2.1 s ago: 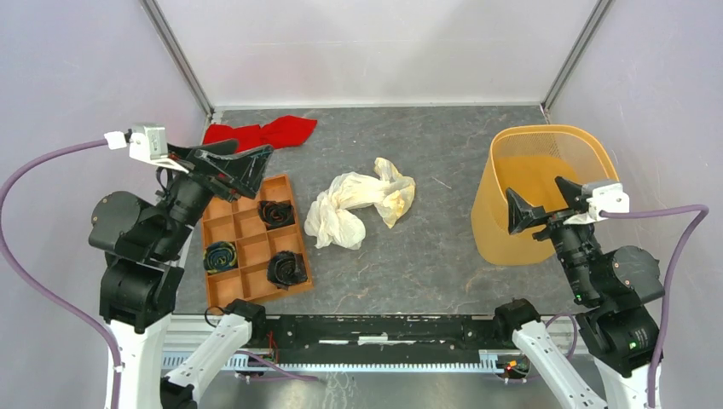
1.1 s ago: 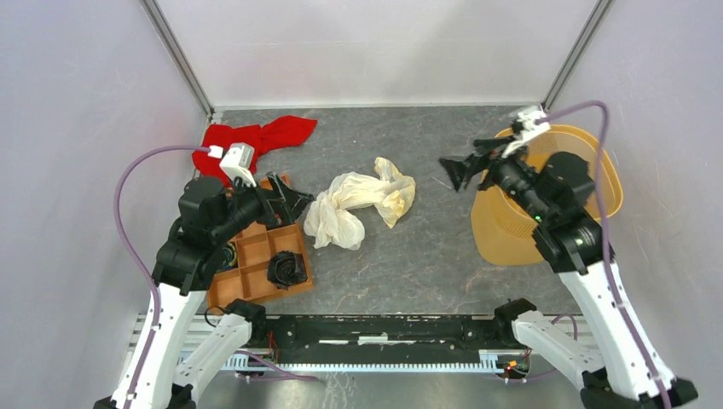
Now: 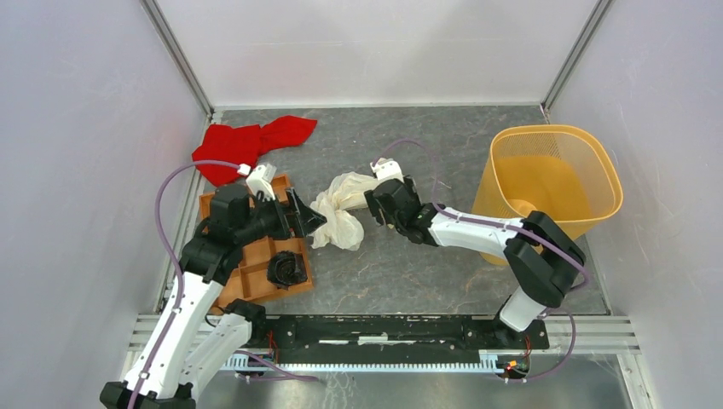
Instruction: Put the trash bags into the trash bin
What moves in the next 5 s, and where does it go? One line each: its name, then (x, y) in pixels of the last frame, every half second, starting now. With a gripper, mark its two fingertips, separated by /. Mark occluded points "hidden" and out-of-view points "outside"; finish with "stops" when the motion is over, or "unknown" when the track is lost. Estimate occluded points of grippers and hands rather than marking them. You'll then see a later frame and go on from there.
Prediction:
translucent pale yellow trash bag: (359, 203) (370, 204) (383, 205) (392, 182) (375, 190) (359, 219) (356, 218) (363, 218) stops
robot's left gripper: (301, 220)/(324, 218) (319, 225)/(339, 220) (355, 249)/(369, 244) (352, 190)/(352, 190) (318, 158)/(346, 153) (329, 226)/(352, 224) (357, 256)/(379, 253) (382, 244)/(385, 244) (384, 221)/(384, 221) (384, 271)/(403, 280) (386, 272)/(403, 280)
robot's right gripper: (380, 208)/(404, 198) (402, 193)/(402, 193) (406, 195)/(406, 195) (414, 201)/(414, 201) (404, 235)/(404, 235) (392, 261)/(404, 248) (392, 264)/(407, 242) (404, 266)/(414, 254) (415, 256)/(425, 247) stops

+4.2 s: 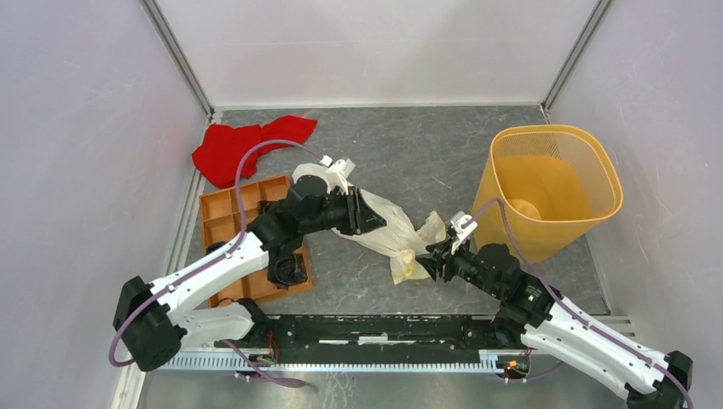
translucent pale yellow trash bag: (371, 220) (368, 217) (366, 213) (363, 210) (358, 212) (357, 216) (378, 224) (380, 219) (381, 218) (379, 214) (370, 209)
robot's left gripper: (381, 222)/(386, 222) (385, 285)/(403, 294) (402, 267)/(406, 269) (402, 251)/(402, 251) (394, 250)/(394, 250) (392, 252)/(392, 252) (364, 237)/(364, 237) (351, 232)/(378, 243) (354, 255)/(378, 261) (361, 236)/(361, 236) (355, 228)/(355, 228)
robot's right gripper: (415, 257)/(425, 248) (419, 255)/(431, 246) (418, 257)/(429, 248) (415, 256)/(428, 246) (400, 245)/(414, 230) (386, 241)/(395, 230) (415, 215)/(415, 215) (417, 217)/(417, 217) (412, 218)/(412, 218) (392, 247)/(415, 229) (382, 271)/(406, 255)

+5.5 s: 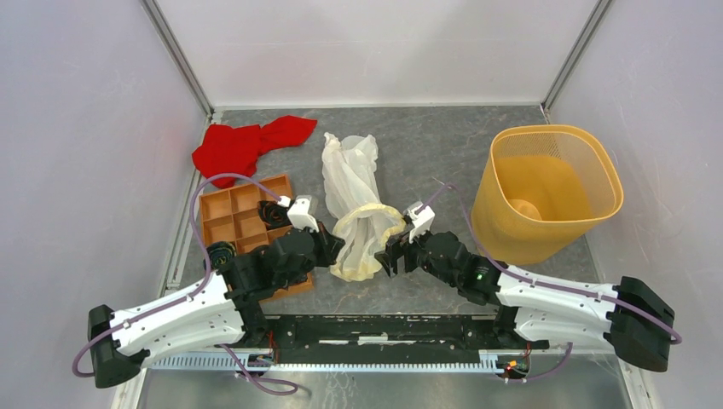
translucent pale yellow trash bag: (359, 207) (355, 204) (362, 122) (370, 161) (356, 128) (357, 159) (380, 157) (378, 165) (365, 182) (364, 190) (357, 190)
robot's left gripper: (343, 240)/(343, 240) (338, 234)/(338, 234) (338, 91)/(338, 91) (327, 220)/(327, 220) (321, 93)/(321, 93) (332, 240)/(332, 240) (309, 166)/(309, 166) (332, 158)/(332, 158) (325, 233)/(325, 233) (308, 184)/(308, 184) (294, 174)/(294, 174)
robot's right gripper: (375, 254)/(399, 238) (380, 247)/(380, 247) (396, 109)/(396, 109) (399, 230)/(399, 230) (407, 106)/(407, 106) (399, 247)/(399, 247) (418, 186)/(418, 186) (411, 169)/(411, 169) (405, 237)/(406, 236) (406, 196)/(436, 170) (489, 184)/(535, 175)

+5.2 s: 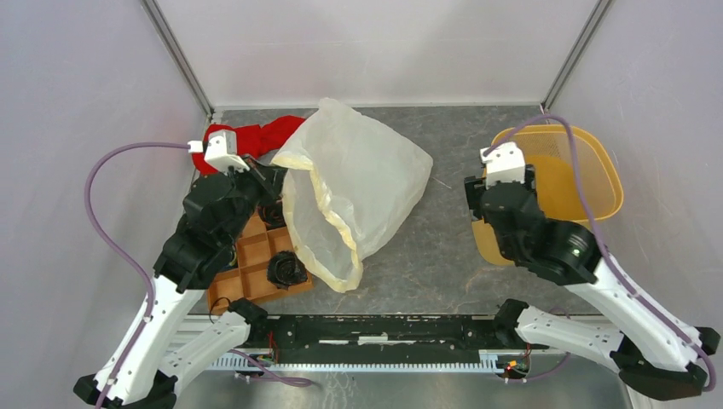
translucent pale yellow trash bag: (349, 190) (344, 183) (329, 196) (314, 205) (317, 204) (318, 203) (317, 196) (311, 200) (310, 218) (318, 211) (321, 200)
yellow mesh trash bin: (546, 194) (538, 192) (500, 175) (459, 175) (450, 173) stops
robot's left gripper: (285, 165)/(285, 165) (291, 171)/(291, 171) (271, 163)/(271, 163) (264, 160)/(264, 160) (272, 157)/(272, 157) (285, 155)/(285, 155) (280, 144)/(280, 144) (272, 144)/(272, 144) (249, 169)/(283, 171) (253, 243)/(279, 242) (278, 273)/(294, 266)
robot's right gripper: (478, 190)/(512, 183) (490, 185)/(498, 184) (443, 179)/(443, 179) (416, 187)/(416, 187) (398, 194)/(421, 173) (326, 223)/(346, 186) (311, 223)/(335, 199) (314, 202)/(314, 202) (323, 167)/(323, 167) (339, 146)/(339, 146) (342, 136)/(342, 136)

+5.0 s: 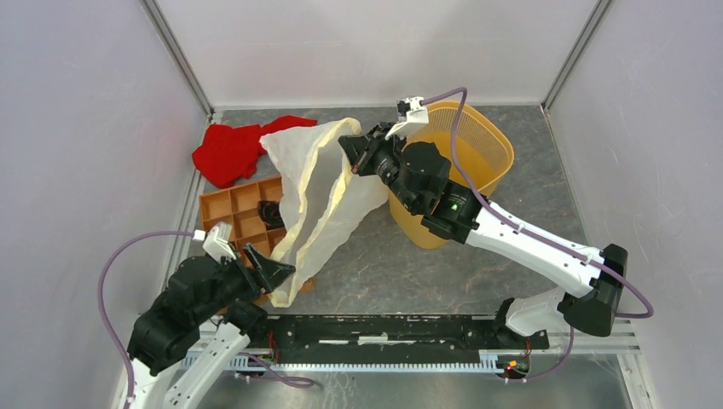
translucent pale yellow trash bag: (321, 200) (325, 187) (356, 124) (429, 104) (456, 105) (418, 113) (419, 113) (411, 111) (411, 114) (412, 113) (406, 103)
robot's left gripper: (278, 273)/(294, 266) (264, 220)/(264, 220) (303, 31)/(303, 31) outside outside (355, 18)/(355, 18) (352, 21)/(352, 21) (349, 21)/(349, 21) (363, 48)/(374, 46) (387, 73)/(391, 73) (369, 64)/(369, 64)
robot's right gripper: (342, 136)/(342, 136) (342, 161)/(342, 161) (424, 108)/(424, 108) (564, 11)/(564, 11) (495, 12)/(495, 12) (412, 23)/(412, 23) (407, 62)/(407, 62) (394, 36)/(394, 36) (393, 21)/(393, 21) (386, 24)/(390, 24) (420, 112)/(457, 88)

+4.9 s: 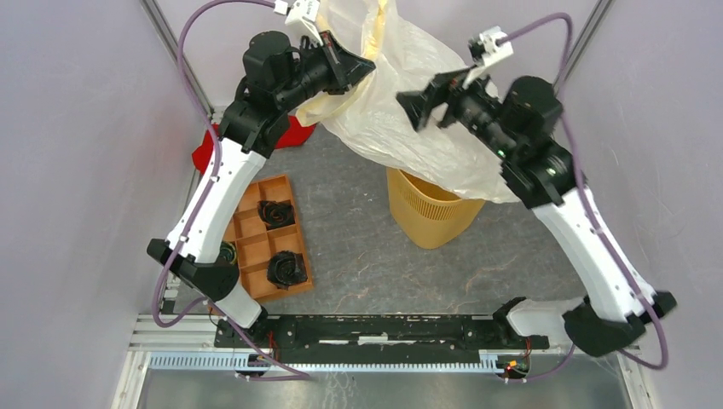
translucent pale yellow trash bag: (407, 104) (402, 102) (404, 106) (407, 110) (414, 125) (405, 127) (382, 115) (376, 114) (353, 116) (367, 117) (367, 113)
yellow mesh trash bin: (447, 173) (447, 173) (447, 173) (447, 173) (447, 173) (447, 173) (447, 173) (444, 174) (409, 176) (401, 176) (401, 176)
robot's left gripper: (373, 64)/(373, 64) (376, 78)/(376, 78) (377, 95)/(377, 95) (375, 91)/(375, 91) (338, 75)/(338, 75) (361, 77)/(361, 77) (391, 79)/(391, 79) (400, 101)/(400, 101) (382, 103)/(382, 103) (397, 102)/(397, 102) (396, 97)/(396, 97)
robot's right gripper: (400, 92)/(435, 75) (438, 182)/(469, 151) (464, 168)/(485, 153) (515, 99)/(515, 99) (521, 112)/(521, 112) (475, 118)/(475, 118) (433, 157)/(433, 157) (389, 174)/(389, 174) (361, 188)/(364, 185) (403, 168)/(435, 148) (395, 172)/(420, 154)

